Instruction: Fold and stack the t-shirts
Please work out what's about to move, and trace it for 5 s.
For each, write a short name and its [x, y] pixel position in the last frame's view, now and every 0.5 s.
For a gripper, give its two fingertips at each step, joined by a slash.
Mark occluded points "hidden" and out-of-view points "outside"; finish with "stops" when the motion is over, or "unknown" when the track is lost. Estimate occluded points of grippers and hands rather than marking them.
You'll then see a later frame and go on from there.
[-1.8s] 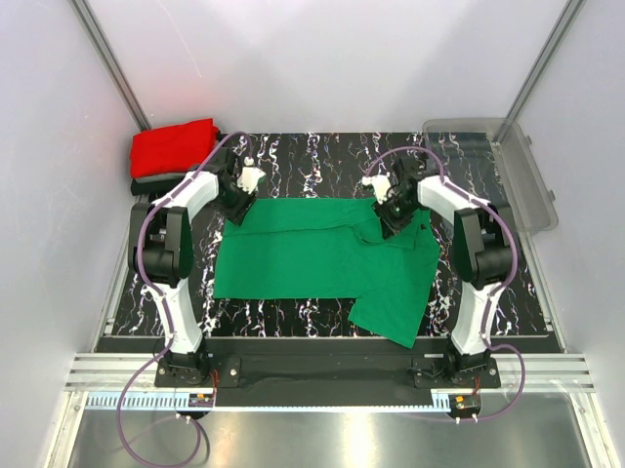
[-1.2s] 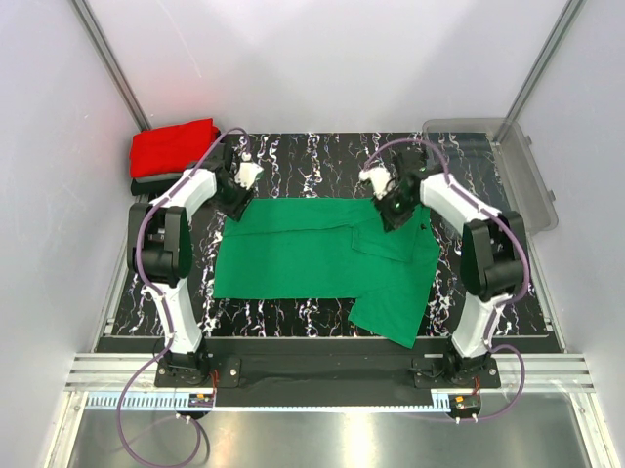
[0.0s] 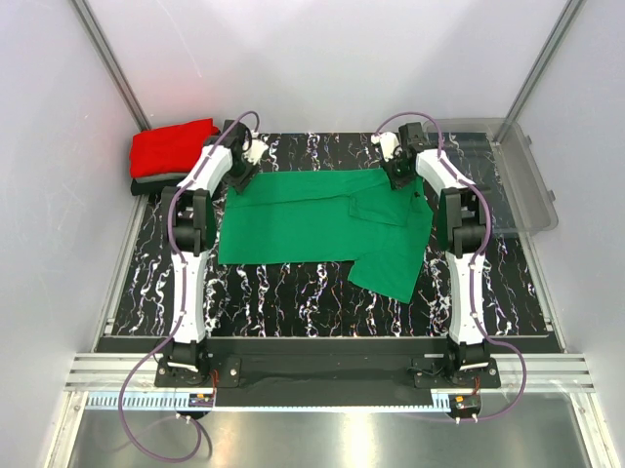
green t-shirt: [334, 225] [334, 225] [334, 225] [334, 225] [334, 225] [334, 225] [334, 224] [334, 224] [333, 222] [330, 213] [328, 204]
left gripper: [236, 192]/[241, 194] [224, 161]/[238, 163] [225, 209]/[244, 220] [224, 213]/[242, 227] [221, 216]/[239, 230] [213, 231]/[229, 243] [212, 248]/[225, 258] [217, 256]/[225, 263] [220, 259]/[224, 261] [220, 242]/[224, 244] [219, 223]/[223, 225]
right gripper: [393, 190]/[397, 188] [407, 200]/[422, 208] [409, 289]/[422, 292] [408, 297]/[418, 301] [409, 301]/[415, 305] [407, 293]/[411, 296] [405, 288]/[409, 291] [403, 286]/[407, 289] [403, 268]/[407, 271] [404, 212]/[408, 215] [402, 172]/[406, 175]

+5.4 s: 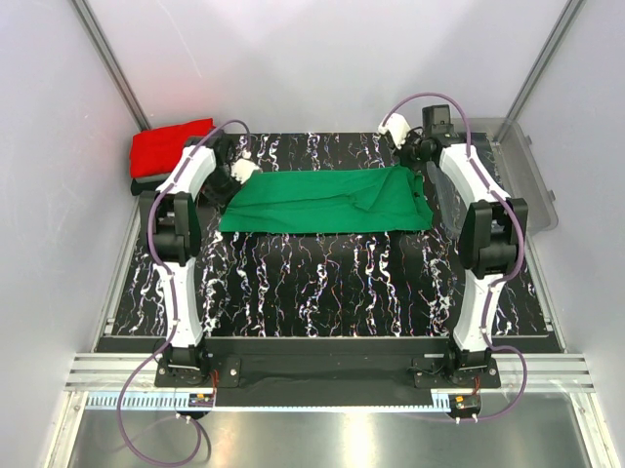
left gripper: [219, 211]/[223, 213] [223, 207]/[227, 209] [223, 197]/[239, 206] [236, 221]/[244, 225] [231, 219]/[245, 227] [226, 218]/[243, 230] [222, 226]/[233, 236] [222, 231]/[226, 234] [223, 234]/[227, 237] [222, 236]/[227, 239] [221, 228]/[226, 231]
right gripper: [399, 163]/[403, 166] [396, 152]/[399, 155] [393, 181]/[403, 184] [374, 198]/[384, 197] [357, 174]/[369, 177] [351, 158]/[364, 164] [361, 173]/[374, 177] [362, 182]/[374, 185] [363, 188]/[374, 191] stops

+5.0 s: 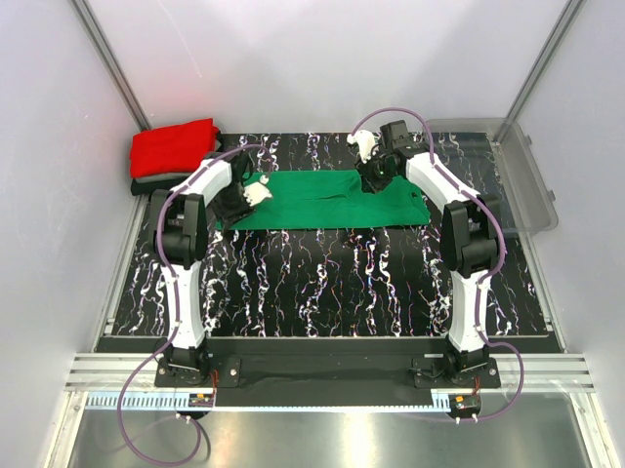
green t-shirt: [325, 199] [325, 199] [325, 203] [324, 207] [323, 227] [325, 232] [321, 232] [315, 231] [315, 230] [315, 230] [322, 234]
left gripper: [221, 228]/[226, 231] [218, 226]/[223, 229] [220, 235]/[225, 238] [223, 244]/[228, 247] [250, 283]/[254, 286] [286, 296]/[291, 298] [307, 298]/[312, 300] [322, 286]/[329, 290] [326, 280]/[334, 286] [312, 292]/[318, 296] [322, 305]/[327, 308]
right gripper: [363, 191]/[374, 193] [360, 193]/[370, 195] [347, 191]/[358, 192] [333, 190]/[345, 192] [370, 172]/[384, 173] [367, 199]/[378, 198] [348, 186]/[358, 186] [334, 178]/[344, 179] [342, 175]/[352, 176] [350, 181]/[361, 182] [350, 184]/[359, 183]

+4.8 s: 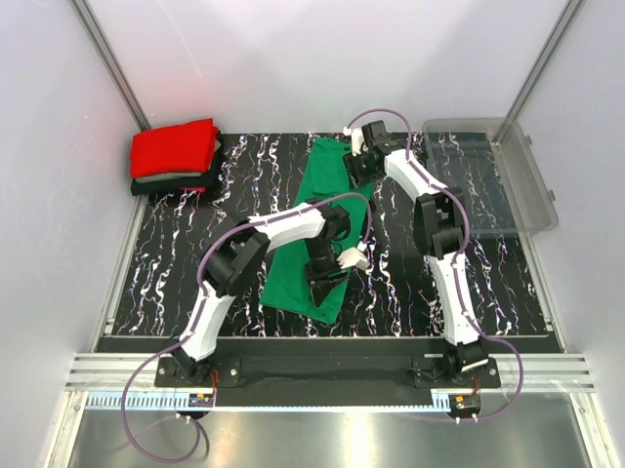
green t-shirt: [317, 234] [329, 234] [331, 230] [333, 226] [334, 224] [334, 224] [334, 224] [334, 224] [334, 224] [334, 224] [334, 213]
left gripper: [314, 304]/[319, 307] [335, 307]/[340, 310] [304, 292]/[318, 290] [273, 277]/[296, 271] [264, 278]/[286, 271] [276, 293]/[295, 285] [280, 305]/[302, 295] [285, 308]/[302, 299] [290, 307]/[301, 302] [292, 302]/[296, 300] [291, 282]/[295, 280]
right gripper: [352, 186]/[361, 186] [348, 180]/[356, 178] [356, 214]/[369, 212] [364, 248]/[381, 246] [369, 281]/[386, 285] [368, 293]/[381, 302] [365, 296]/[377, 303] [364, 300]/[374, 306] [364, 302]/[371, 307] [364, 300]/[368, 303] [367, 274]/[370, 276]

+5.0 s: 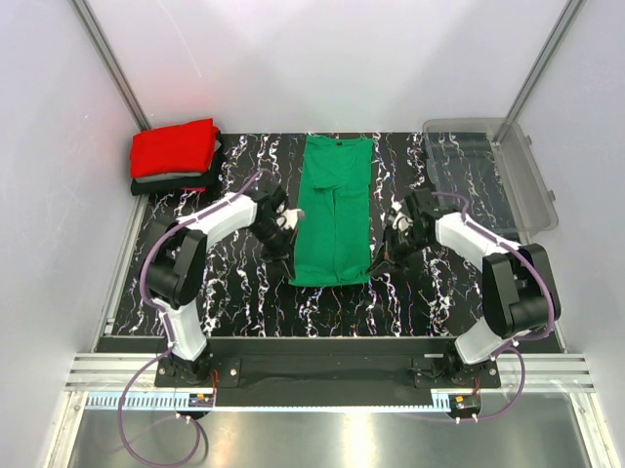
green t-shirt: [334, 213] [333, 198] [332, 194] [333, 191] [333, 190] [333, 190] [333, 190] [333, 190] [333, 190] [338, 192] [341, 193]
left gripper: [291, 280]/[295, 279] [290, 231]/[294, 230] [291, 213]/[295, 212] [293, 202]/[296, 201] [281, 204]/[295, 205] [272, 223]/[293, 224] [275, 233]/[297, 233] [278, 200]/[295, 203] [280, 199]/[291, 203] [308, 230]/[313, 230] [313, 233]/[317, 232]
right gripper: [367, 272]/[370, 274] [368, 243]/[371, 245] [366, 219]/[369, 221] [365, 207]/[369, 209] [366, 208]/[377, 212] [365, 227]/[378, 233] [360, 239]/[372, 247] [365, 224]/[379, 229] [371, 213]/[383, 213] [358, 216]/[368, 216] [351, 219]/[361, 220]

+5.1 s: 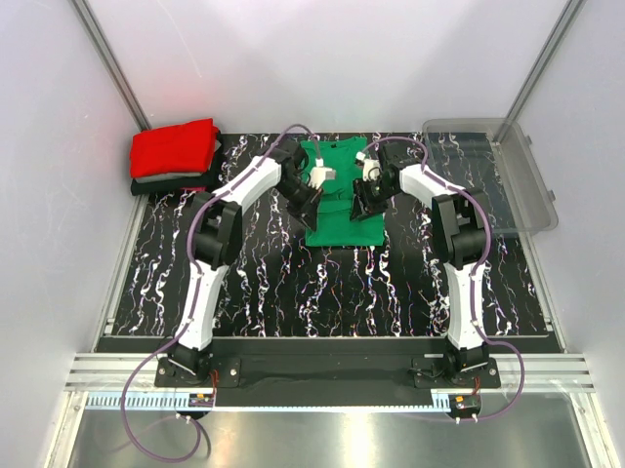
left gripper: [312, 232]/[316, 231] [326, 241]/[330, 240] [324, 242]/[328, 241] [309, 240]/[320, 241] [291, 237]/[311, 242] [295, 239]/[315, 237] [305, 243]/[319, 238] [312, 246]/[316, 244] [310, 236]/[314, 234] [303, 218]/[307, 216] [295, 225]/[299, 223]
right gripper: [351, 219]/[360, 220] [350, 216]/[359, 217] [351, 189]/[359, 189] [364, 195]/[376, 197] [382, 208]/[398, 212] [379, 223]/[389, 230] [371, 230]/[383, 236] [374, 234]/[379, 237] [378, 224]/[382, 226] [380, 204]/[384, 206] [371, 201]/[375, 203]

